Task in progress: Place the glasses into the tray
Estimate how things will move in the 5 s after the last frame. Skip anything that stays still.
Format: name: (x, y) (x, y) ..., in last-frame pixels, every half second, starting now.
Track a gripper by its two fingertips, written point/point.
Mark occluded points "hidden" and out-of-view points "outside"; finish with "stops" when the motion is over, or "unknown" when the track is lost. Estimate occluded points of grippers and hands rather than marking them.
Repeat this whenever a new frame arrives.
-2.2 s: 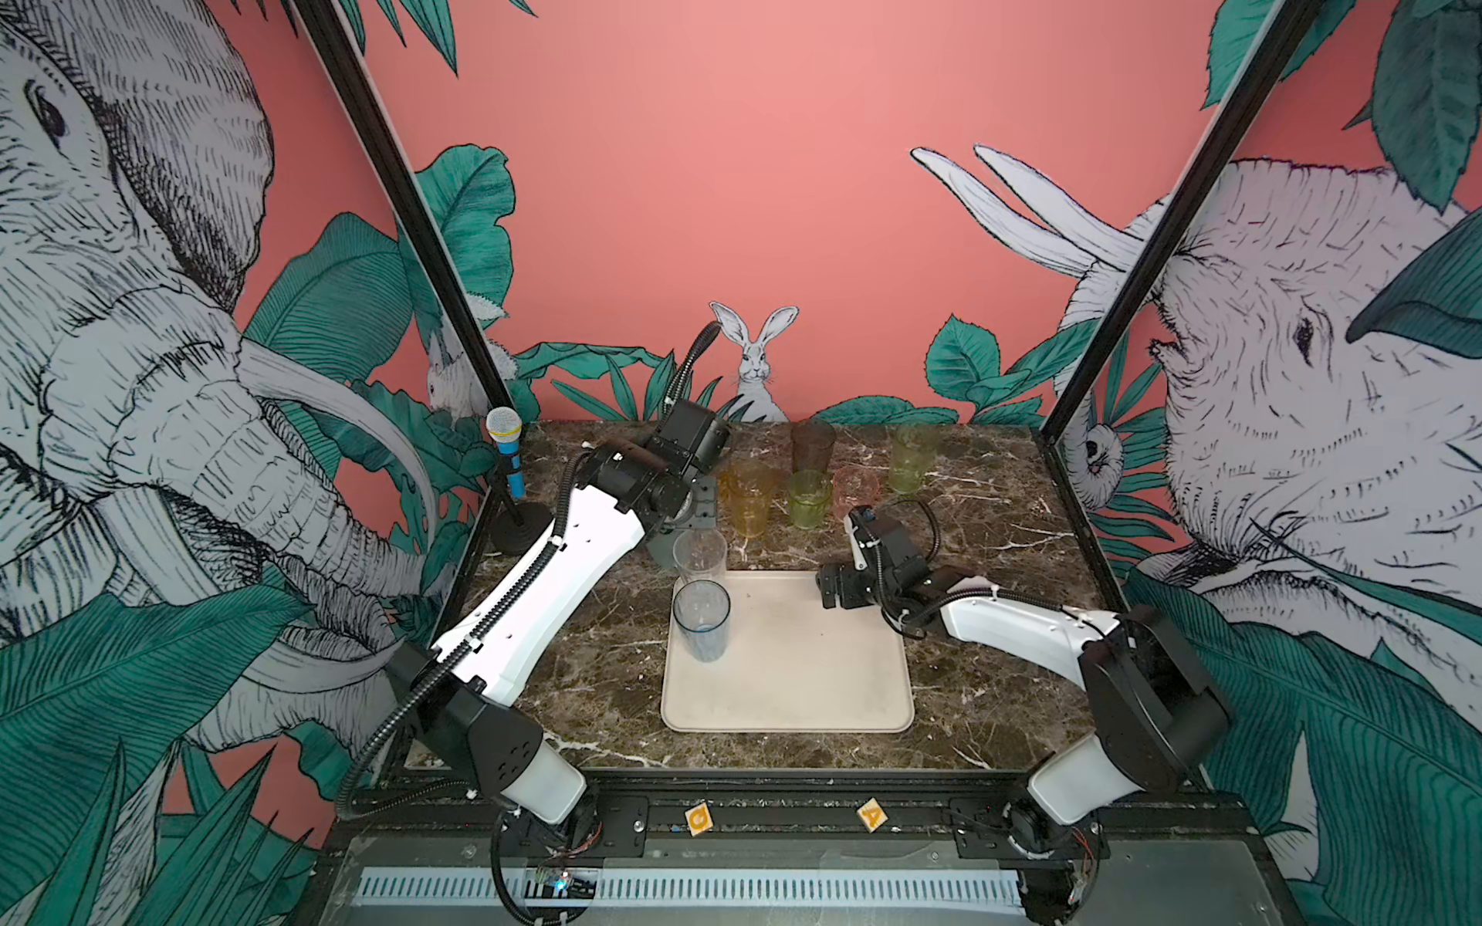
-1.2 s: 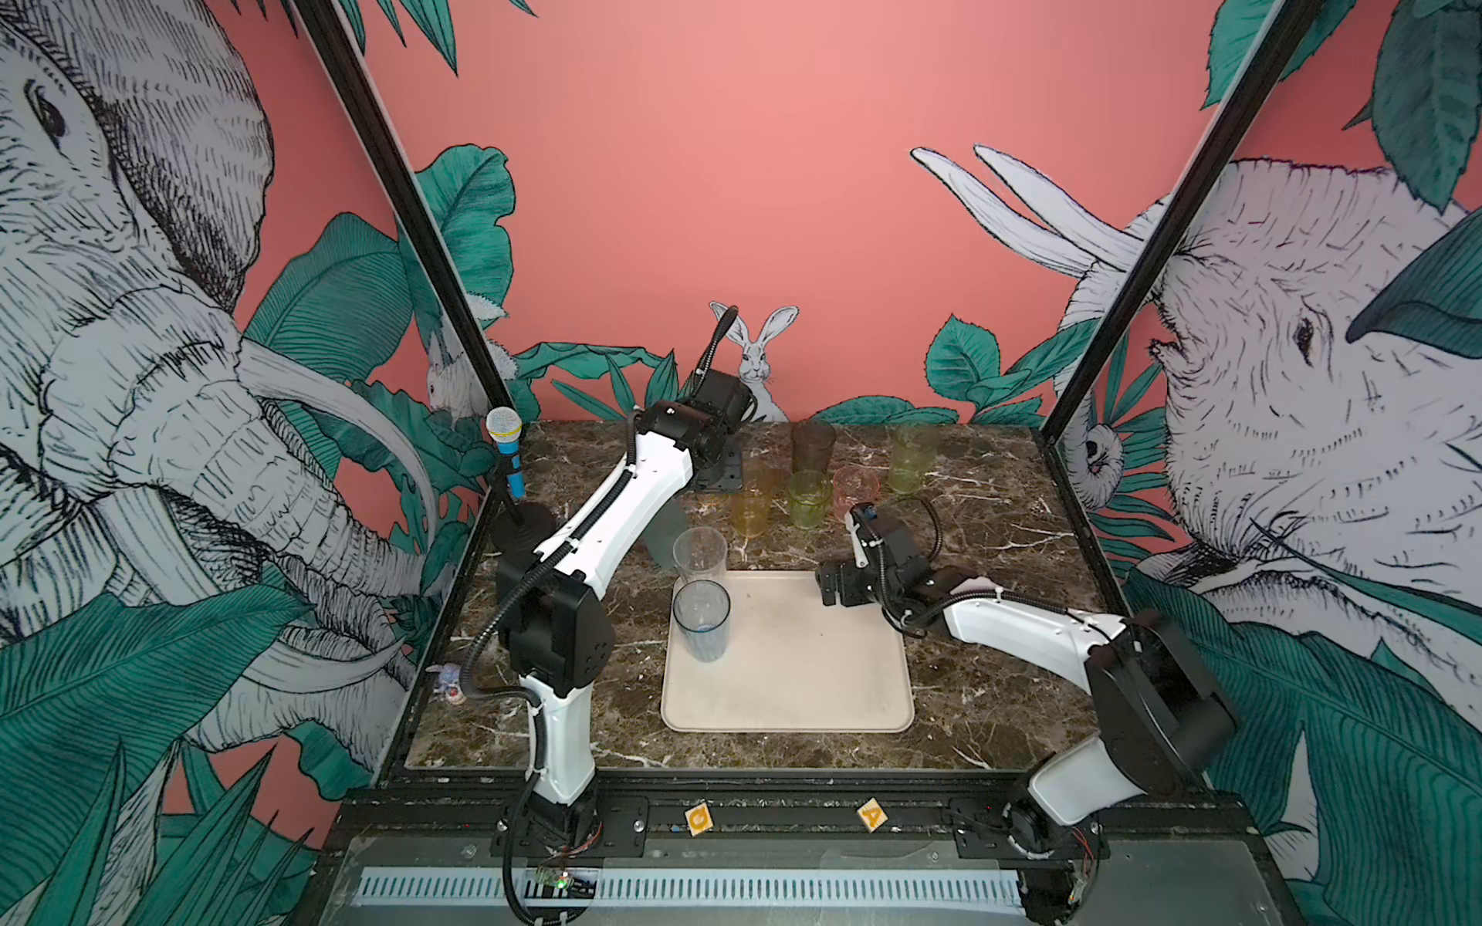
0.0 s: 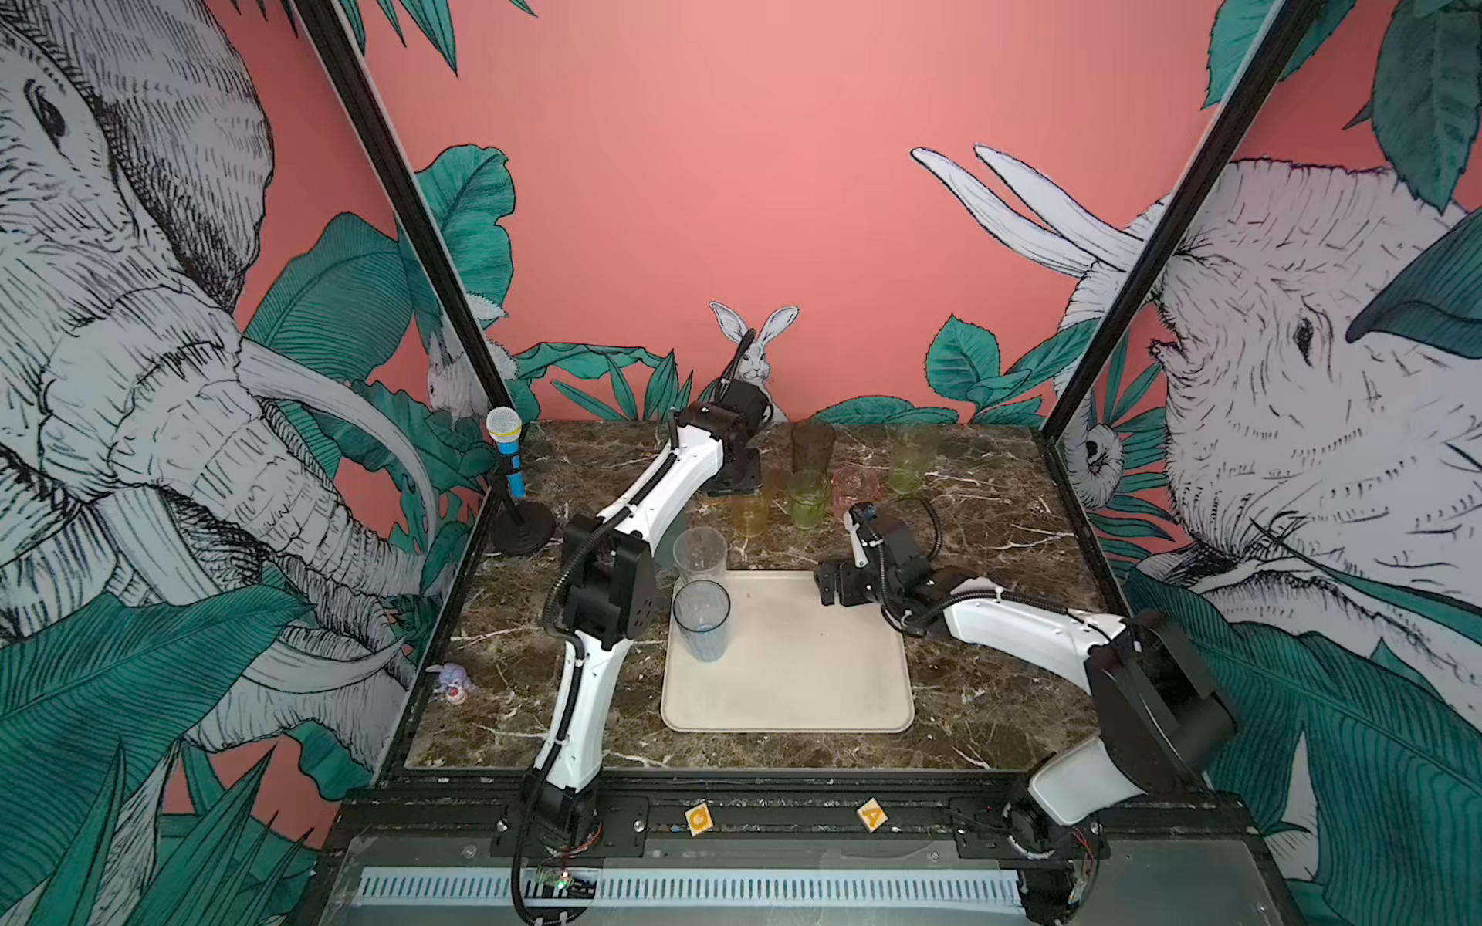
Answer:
tall yellow glass: (743, 500) (743, 496) (742, 492) (736, 485) (696, 487) (650, 530) (620, 597) (634, 651) (657, 670) (677, 679) (689, 683)
robot's left gripper: (724, 485)/(742, 484) (727, 480)/(732, 480) (727, 484)/(731, 484) (707, 469)/(711, 469) (664, 474)/(669, 474) (600, 514)/(605, 513) (578, 593)/(584, 592) (596, 650)/(601, 650) (628, 661)/(633, 662) (647, 669)/(652, 670) (656, 673)/(661, 673)

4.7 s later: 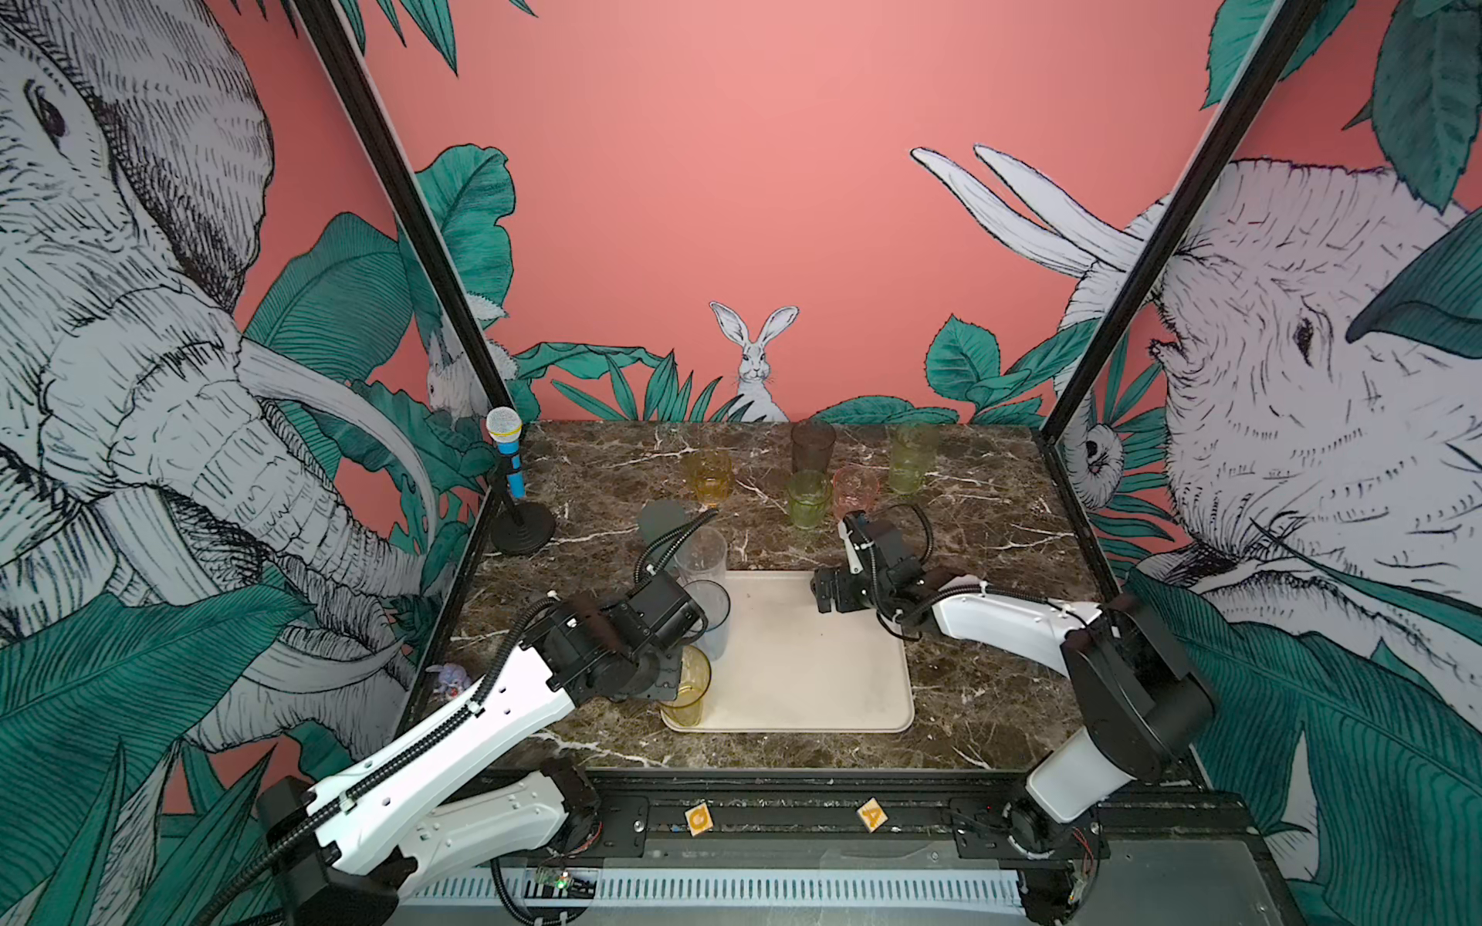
robot's left gripper: (651, 674)/(655, 674) (662, 672)/(666, 673) (665, 672)/(669, 673) (668, 671)/(672, 671) (669, 669)/(678, 670) (657, 649)/(691, 653) (626, 606)/(675, 608) (577, 597)/(635, 595) (521, 609)/(601, 601) (500, 605)/(581, 596) (506, 600)/(586, 592)
robot's right gripper: (813, 585)/(862, 578) (813, 585)/(862, 578) (813, 585)/(863, 578) (815, 585)/(864, 578) (815, 585)/(864, 578) (815, 576)/(865, 570) (823, 560)/(875, 554) (824, 511)/(880, 508) (828, 456)/(887, 457) (834, 423)/(888, 428) (824, 413)/(870, 417)

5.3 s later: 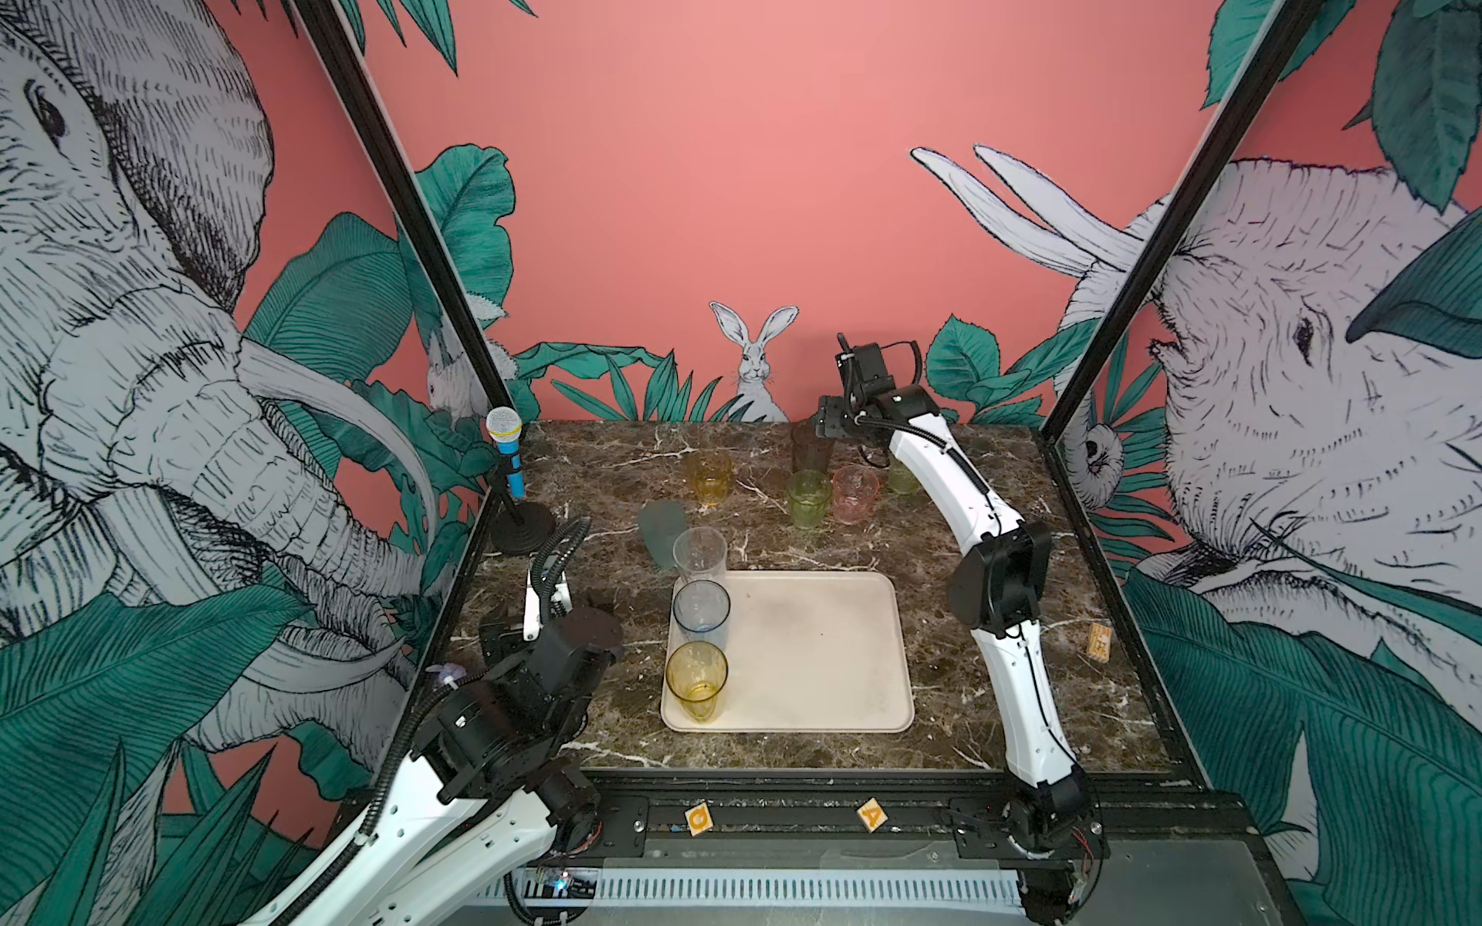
smoky grey glass: (811, 454) (811, 454) (811, 454) (811, 454) (808, 453) (807, 450) (815, 433) (826, 414) (823, 442) (825, 489) (814, 540)
robot's right gripper: (823, 418)/(862, 423) (822, 433)/(852, 436) (826, 437)/(843, 439) (825, 436)/(836, 437) (827, 434)/(831, 435) (827, 434)/(831, 434) (837, 417)/(841, 418) (848, 396)/(853, 396) (845, 418)/(850, 418) (851, 465)/(855, 464) (831, 518)/(835, 517)

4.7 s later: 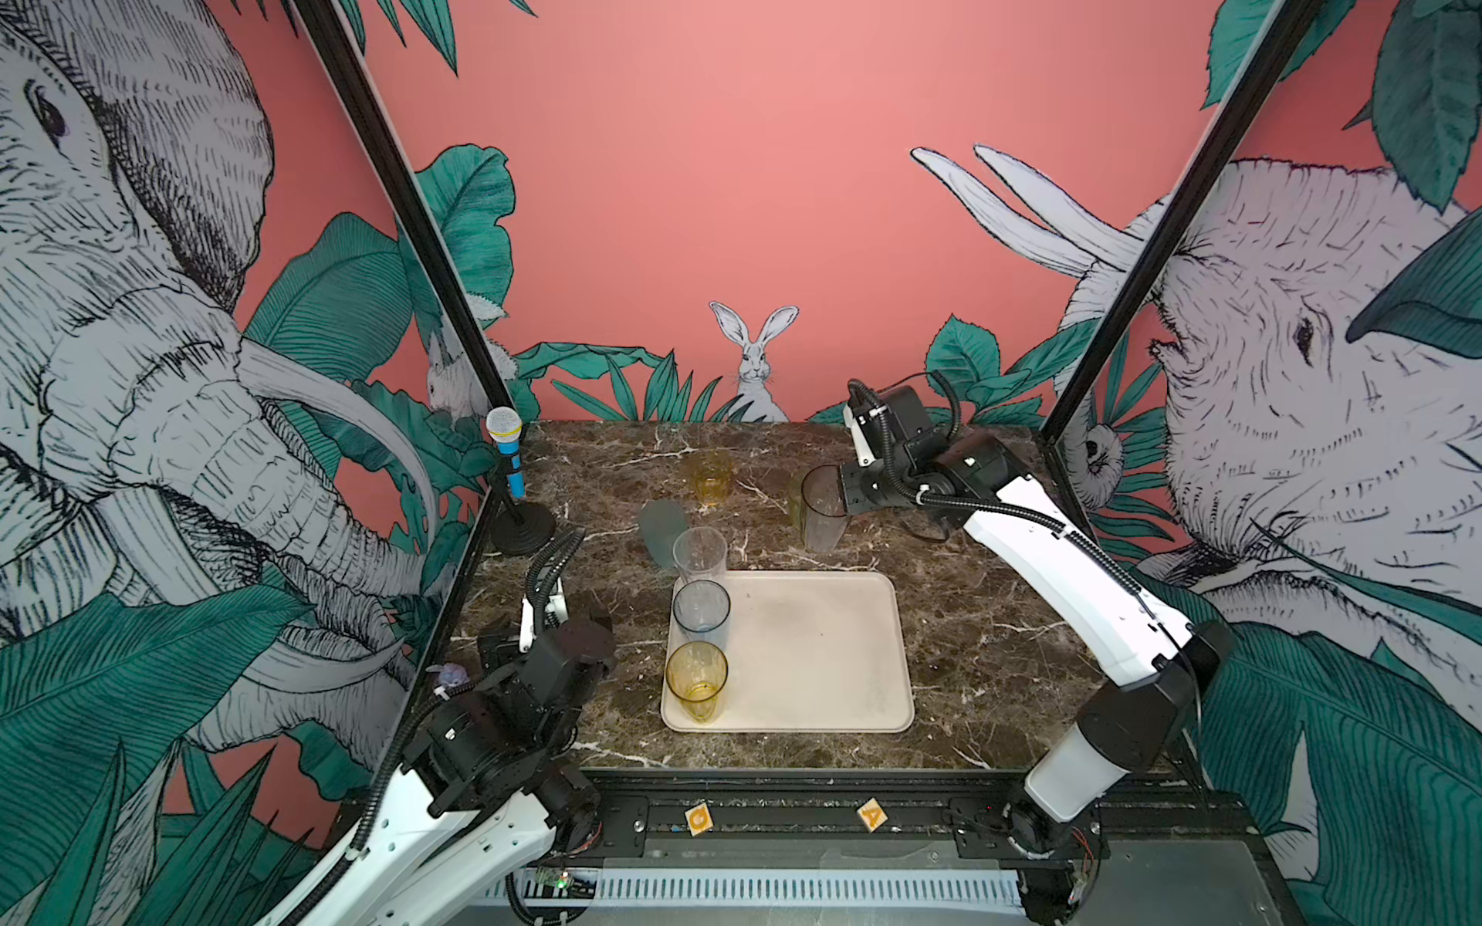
smoky grey glass: (827, 509) (806, 560) (796, 568) (791, 575) stops
robot's right gripper: (847, 484)/(852, 484) (825, 534)/(829, 533) (816, 544)/(820, 542) (809, 551)/(813, 549) (805, 554)/(809, 553) (803, 556)/(806, 555) (796, 557)/(812, 553) (789, 543)/(818, 535) (780, 514)/(810, 504) (745, 498)/(774, 488) (710, 495)/(738, 486)

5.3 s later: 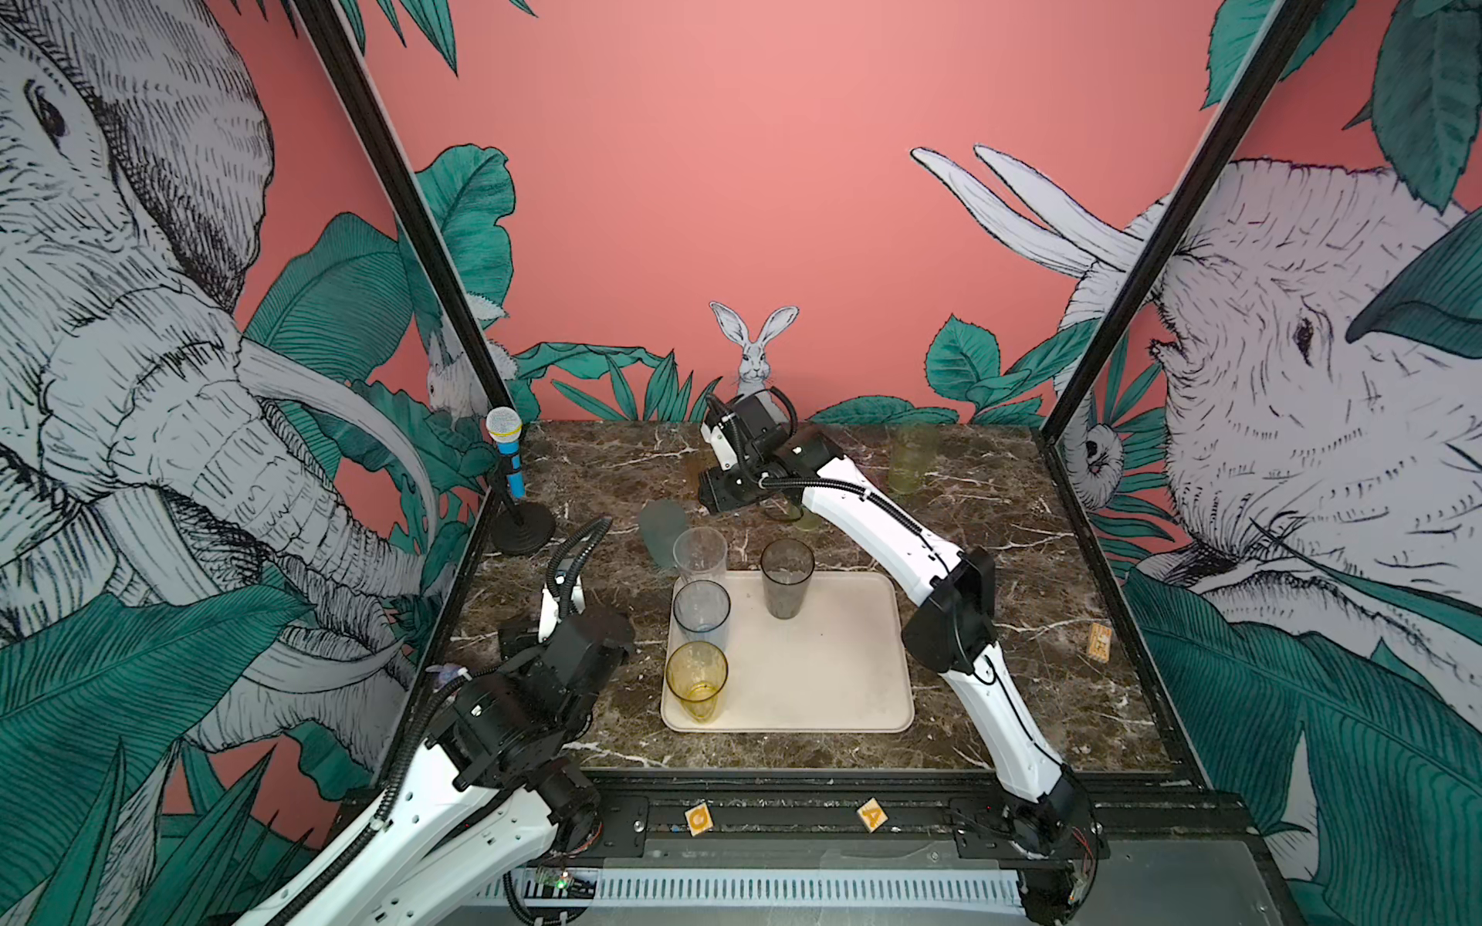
frosted teal glass: (667, 537) (667, 537) (667, 537) (667, 537) (668, 537) (671, 537) (674, 536) (678, 535) (681, 535) (685, 528) (703, 500)
robot's right gripper: (697, 500)/(725, 492) (687, 507)/(714, 503) (677, 506)/(708, 503) (674, 512)/(704, 509) (677, 515)/(701, 513) (682, 514)/(699, 512) (686, 514)/(698, 512) (696, 520)/(701, 519) (700, 520)/(703, 520) (706, 514)/(710, 513) (722, 488)/(726, 487)

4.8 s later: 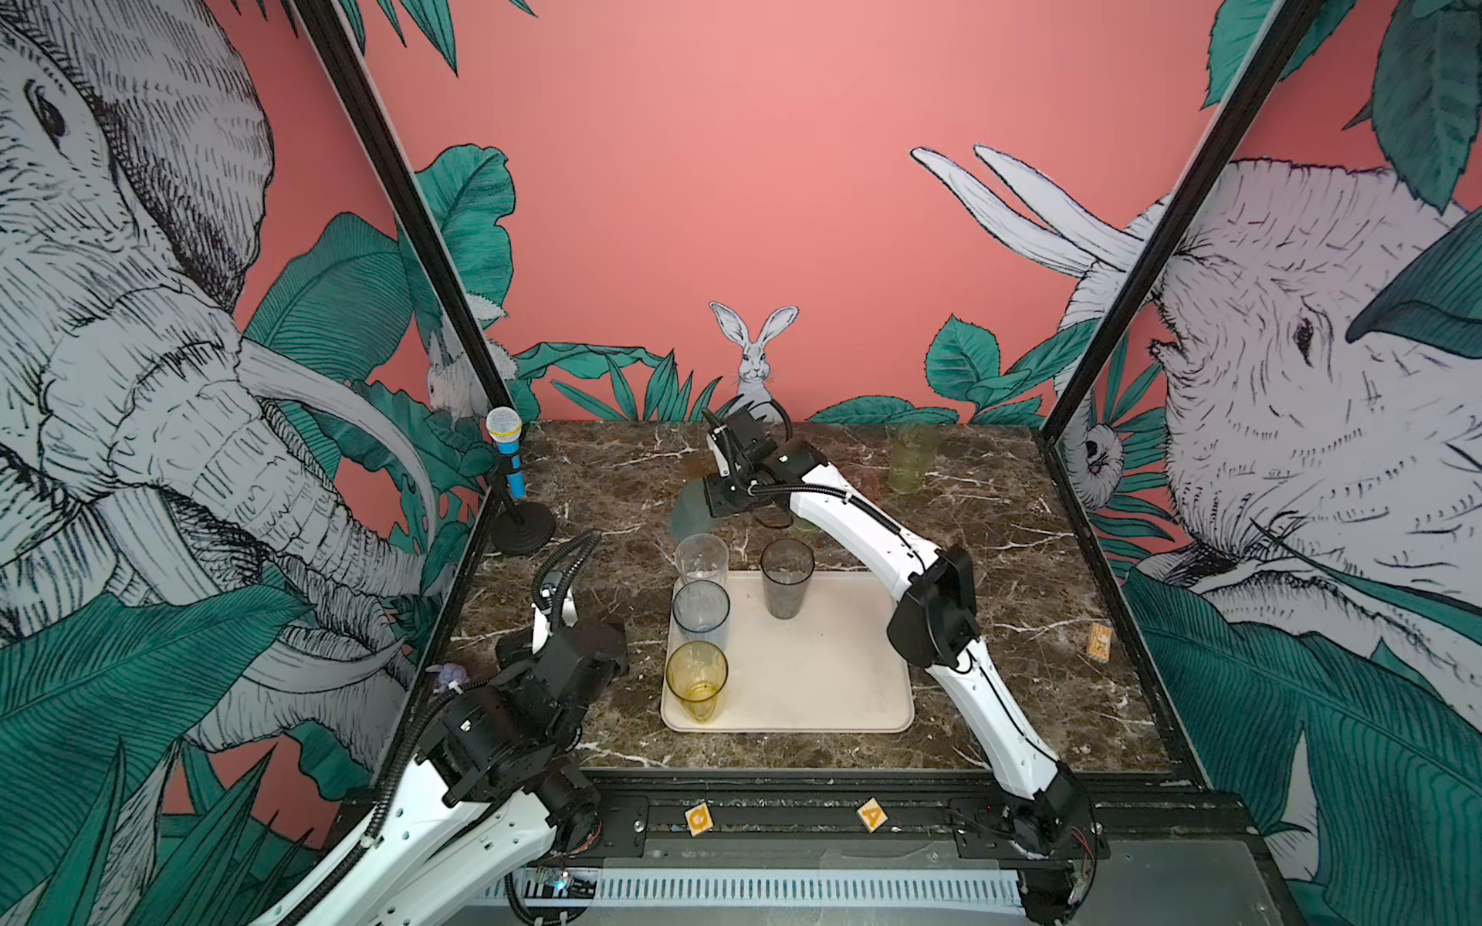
frosted teal glass: (692, 514) (718, 479) (755, 470) (800, 476) (852, 502) (884, 543) (886, 580) (865, 615) (840, 624) (817, 633) (806, 637)
robot's left gripper: (535, 631)/(609, 620) (536, 628)/(610, 617) (539, 624)/(613, 612) (548, 616)/(620, 605) (556, 605)/(628, 596) stops
robot's right gripper: (714, 500)/(717, 499) (742, 465)/(745, 464) (777, 459)/(780, 458) (826, 459)/(830, 457) (880, 487)/(884, 486) (909, 530)/(913, 529) (907, 572)/(911, 571) (884, 605)/(888, 603) (856, 612)/(859, 611) (834, 620)/(838, 619) (820, 626)/(823, 624)

